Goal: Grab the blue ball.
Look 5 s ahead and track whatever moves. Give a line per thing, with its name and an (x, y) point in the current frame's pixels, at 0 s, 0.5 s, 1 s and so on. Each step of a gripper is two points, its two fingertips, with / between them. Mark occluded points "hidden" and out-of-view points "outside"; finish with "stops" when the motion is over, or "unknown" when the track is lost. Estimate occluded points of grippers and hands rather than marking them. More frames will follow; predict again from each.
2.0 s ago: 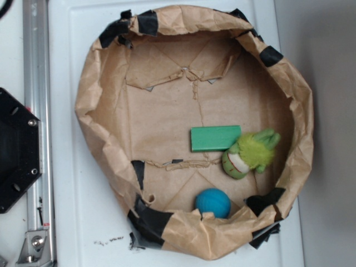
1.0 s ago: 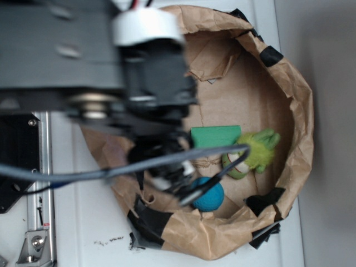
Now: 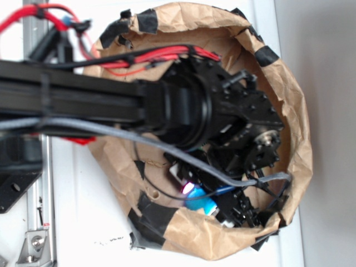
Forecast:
blue ball: (201, 202) (190, 202) (212, 222) (237, 213) (238, 216) hidden (238, 218) (220, 209) (208, 197) (201, 193) (208, 204)
black robot gripper: (186, 185)/(218, 216) (166, 168)/(185, 198) (147, 100)/(170, 136) (177, 141)/(205, 176) (196, 182)/(231, 217) (215, 188)/(255, 221) (217, 195)/(236, 207) (195, 178)/(211, 194) (177, 114)/(195, 133) (161, 125)/(205, 157) (185, 182)/(227, 216)

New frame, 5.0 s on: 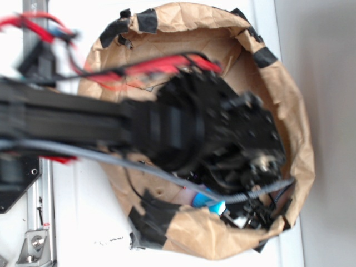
blue ball: (208, 204) (190, 196) (212, 185) (211, 212) (219, 214) (220, 227) (219, 231) (212, 228) (203, 216) (200, 198) (197, 189)
black robot gripper: (185, 182)/(227, 216) (178, 177)/(195, 195) (153, 114)/(184, 149) (160, 137)/(193, 171) (184, 171)/(224, 208) (182, 201)/(223, 222) (188, 212)/(221, 225) (194, 209)/(207, 214) (178, 188)/(186, 191) (169, 154)/(181, 160) (168, 144)/(191, 164)

